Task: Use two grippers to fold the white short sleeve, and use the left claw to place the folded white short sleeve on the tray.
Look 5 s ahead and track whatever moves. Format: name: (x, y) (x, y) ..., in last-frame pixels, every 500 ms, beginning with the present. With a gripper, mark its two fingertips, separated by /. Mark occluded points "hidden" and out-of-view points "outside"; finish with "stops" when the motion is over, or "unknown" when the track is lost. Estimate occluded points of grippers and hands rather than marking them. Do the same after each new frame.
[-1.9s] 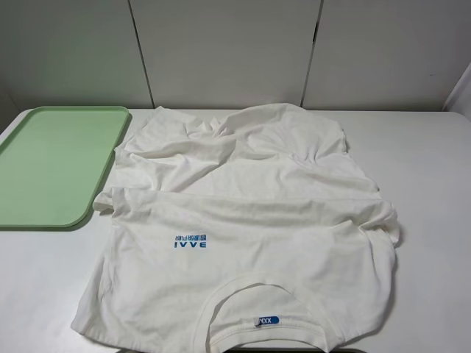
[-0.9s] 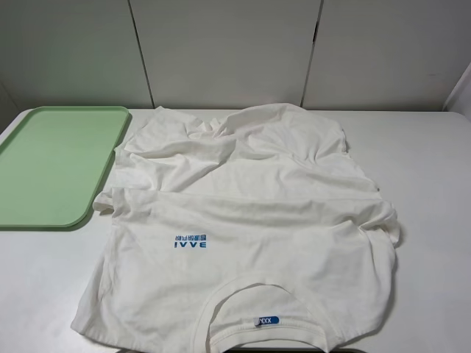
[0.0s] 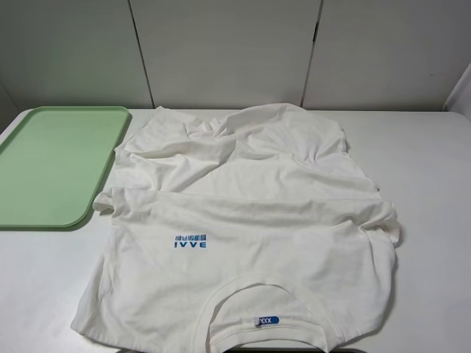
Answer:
white short-sleeve shirt: (240, 232) (240, 232) (240, 232) (240, 232) (240, 232) (240, 232) (240, 232) (240, 232) (240, 230) (240, 227) (242, 211)
left gripper: outside (21, 196)/(11, 211) (56, 231)/(45, 241) (59, 222)/(48, 228) (81, 217)/(70, 220) (112, 217)/(100, 217) (136, 219)/(124, 215) (140, 223)/(128, 220) (143, 217)/(134, 216) (146, 210)/(139, 211) (144, 175)/(136, 177)
right gripper: outside (435, 108)/(439, 125) (354, 163)/(363, 174) (347, 195)/(358, 202) (349, 208)/(363, 213) (347, 220)/(363, 222) (347, 230)/(364, 231) (352, 236)/(365, 236) (348, 227)/(359, 228) (345, 217)/(353, 219) (354, 187)/(362, 190)

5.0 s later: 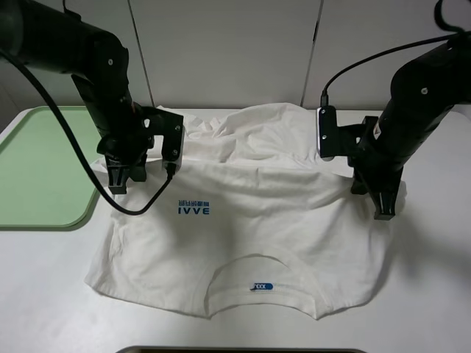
white short-sleeve shirt: (242, 213) (244, 182) (248, 143) (251, 89) (247, 79) (247, 67) (244, 71) (238, 91) (236, 110) (235, 129) (235, 147)
left gripper: (145, 178)/(138, 180) (129, 138)/(122, 142) (109, 95)/(102, 100) (80, 26)/(72, 32) outside outside outside outside outside outside outside
right gripper: (352, 190)/(361, 193) (368, 152)/(376, 156) (389, 100)/(397, 105) (417, 23)/(425, 28) outside outside outside outside outside outside outside

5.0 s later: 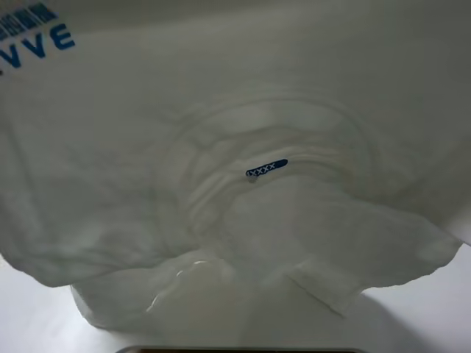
white short-sleeve shirt: (235, 147) (231, 151) (241, 146) (249, 161) (251, 174) (249, 185) (247, 197) (246, 202) stops
left gripper: outside outside (109, 74)/(102, 77) (117, 116)/(109, 121) (122, 147)/(115, 152) (126, 169)/(118, 174) (129, 190)/(121, 195) (118, 183)/(109, 190) (93, 150)/(84, 160) (67, 117)/(58, 130) outside
right gripper: outside (442, 29)/(453, 37) (386, 24)/(394, 30) (378, 60)/(385, 65) (374, 100)/(381, 106) (372, 144)/(379, 150) (370, 188)/(378, 194) (367, 204)/(385, 206) (365, 193)/(399, 189) (362, 183)/(413, 172) (361, 216)/(418, 206)

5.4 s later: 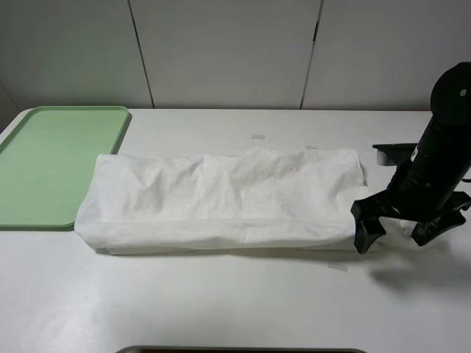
right gripper: (361, 252)/(419, 244) (363, 239)/(421, 230) (359, 219)/(414, 207) (361, 240)/(414, 228) (366, 216)/(423, 204) (371, 193)/(431, 180) (374, 180)/(436, 168) (378, 182)/(442, 170) (383, 184)/(448, 172) (376, 190)/(436, 181) (367, 196)/(423, 190)

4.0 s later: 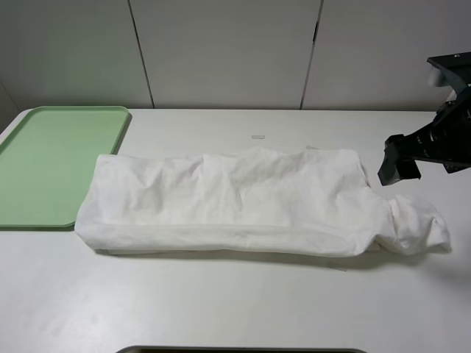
white short-sleeve shirt: (248, 204) (248, 204) (248, 204) (248, 204) (248, 204) (249, 204) (257, 205) (284, 201) (331, 197) (326, 201) (309, 207)
right gripper: (383, 184)/(448, 172) (375, 190)/(435, 182) (366, 197)/(422, 191) (358, 203)/(408, 200) (355, 215)/(402, 210) (357, 214)/(399, 210) (375, 207)/(382, 204) (404, 188)/(411, 185) (459, 158)/(465, 155) (436, 154)/(443, 151) (380, 177)/(387, 174)

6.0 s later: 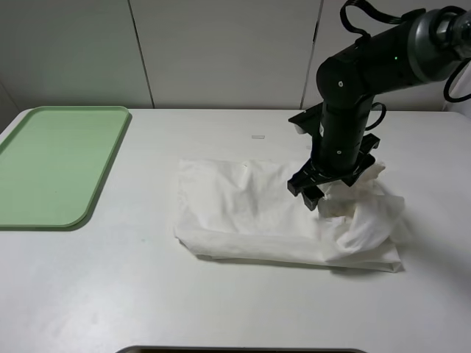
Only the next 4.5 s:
right gripper: (311, 209)/(349, 185) (353, 175)/(404, 154) (369, 157)/(427, 139) (347, 163)/(401, 148) (326, 169)/(375, 157) (302, 170)/(348, 162) (290, 154)/(336, 148) (319, 147)/(370, 138) (355, 187)/(410, 179) (342, 220)/(393, 215)

